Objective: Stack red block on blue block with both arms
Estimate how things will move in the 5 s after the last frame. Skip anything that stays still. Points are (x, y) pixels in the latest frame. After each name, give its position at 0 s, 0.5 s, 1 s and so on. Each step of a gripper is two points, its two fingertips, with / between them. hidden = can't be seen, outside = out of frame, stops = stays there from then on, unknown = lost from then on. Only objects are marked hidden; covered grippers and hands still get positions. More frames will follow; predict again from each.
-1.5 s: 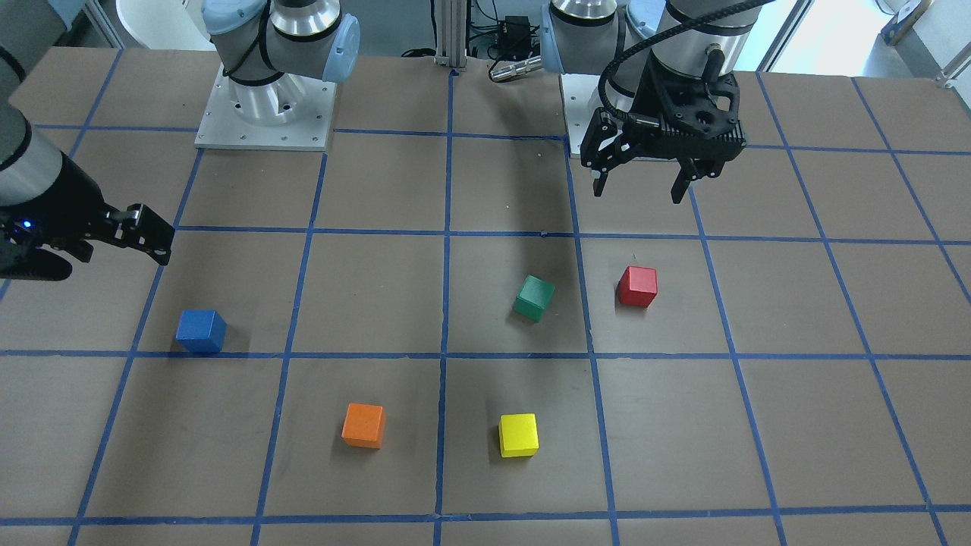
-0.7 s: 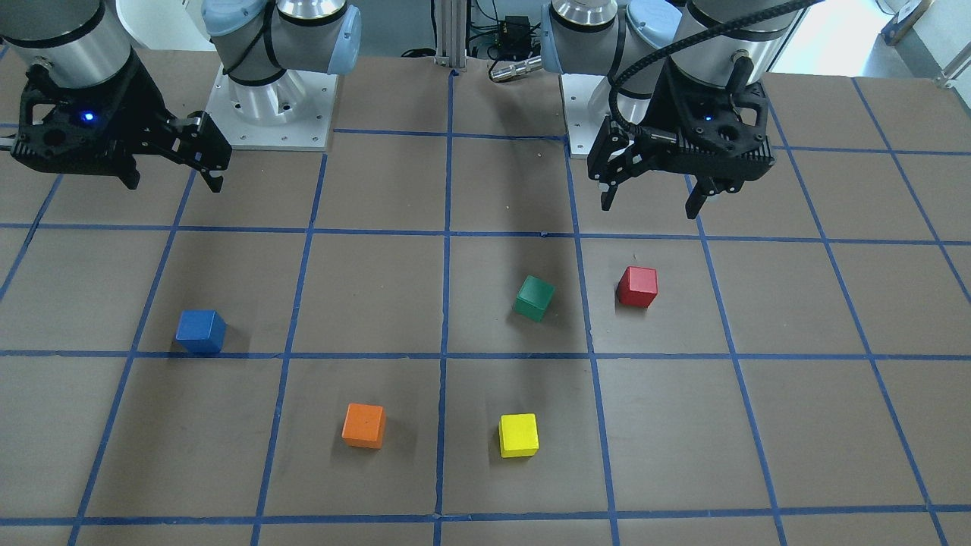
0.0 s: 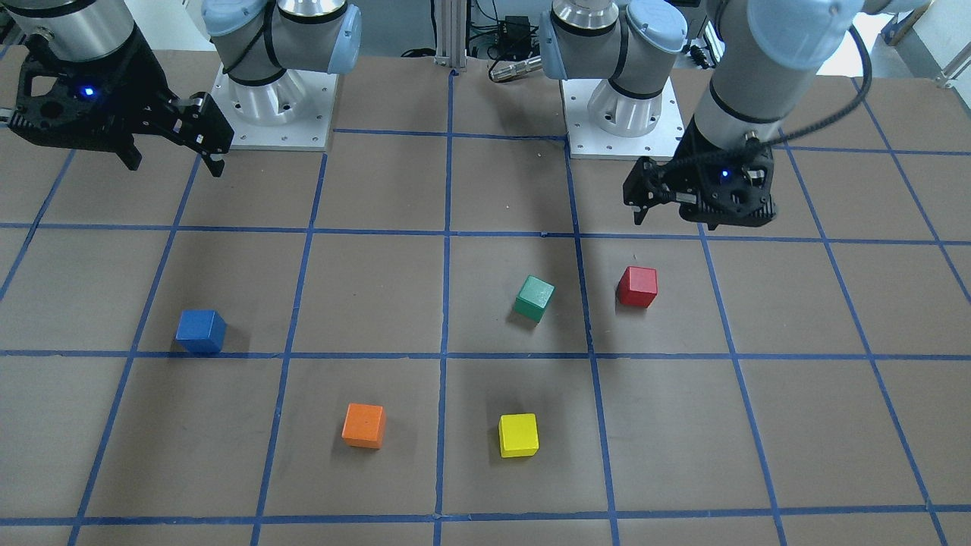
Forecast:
red block: (637, 287) (637, 287) (637, 287) (637, 287) (630, 292) (585, 308) (538, 324) (478, 336) (449, 344) (446, 349) (445, 352)
robot's left gripper: (704, 223)/(637, 218) (702, 262)/(644, 256) (674, 286)/(622, 277) (662, 292)/(614, 283) (655, 297)/(625, 292) (647, 312)/(614, 307) (546, 324)/(511, 321) (476, 336)/(442, 333) (465, 350)/(433, 347) (469, 354)/(422, 351) (494, 344)/(432, 339)
robot's right gripper: (218, 172)/(141, 166) (218, 171)/(141, 164) (218, 170)/(142, 163) (220, 164)/(144, 157) (228, 168)/(154, 161) (228, 169)/(154, 162) (229, 169)/(155, 162) (236, 168)/(163, 162) (251, 166)/(177, 162) (252, 168)/(178, 164) (258, 184)/(187, 180)

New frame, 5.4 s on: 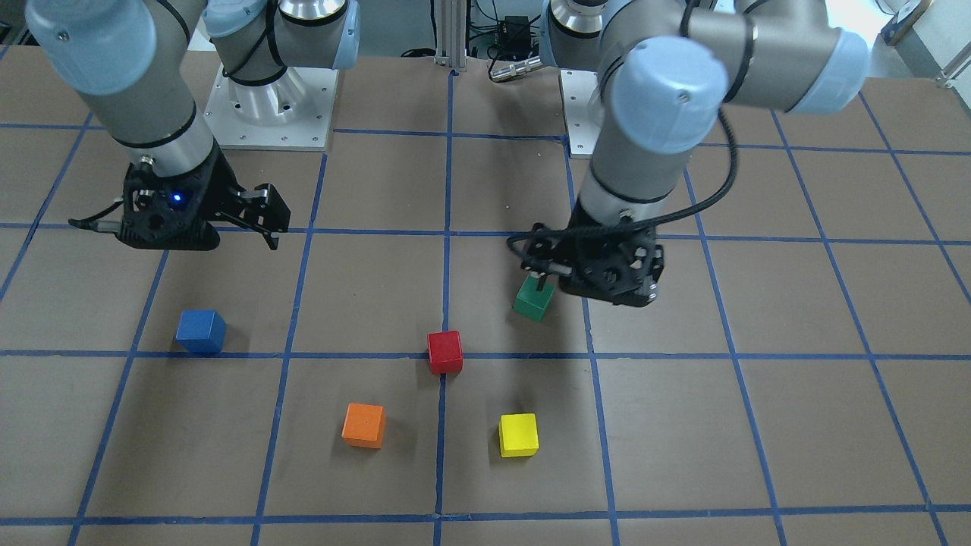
red block: (445, 352) (445, 352) (445, 352) (445, 352) (445, 352) (436, 350) (425, 349) (405, 346) (303, 336) (220, 327) (184, 324)
robot's left gripper: (609, 300)/(541, 288) (694, 232)/(616, 223) (687, 217)/(611, 213) (688, 211)/(613, 207) stops
robot's right gripper: (275, 243)/(205, 242) (333, 298)/(266, 305) (397, 337)/(333, 345) (442, 345)/(383, 350) (469, 340)/(413, 344) (472, 340)/(421, 343) (459, 345)/(427, 347) (424, 338)/(388, 337) (301, 323)/(260, 318) (228, 315)/(187, 313) (200, 316)/(160, 316)

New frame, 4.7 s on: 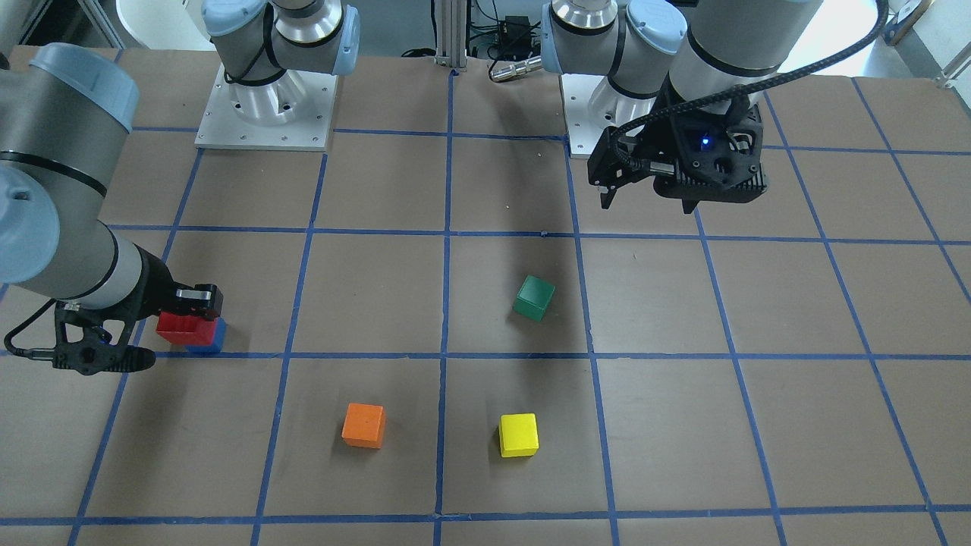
robot's right gripper: (213, 313)/(172, 311) (192, 318)/(153, 319) (195, 318)/(157, 319) (201, 315)/(164, 317) (205, 312)/(169, 314) (205, 312)/(168, 313) (206, 311)/(168, 312) (208, 306)/(149, 308) (179, 269)/(108, 266) (168, 212)/(91, 201) (230, 200)/(152, 191)

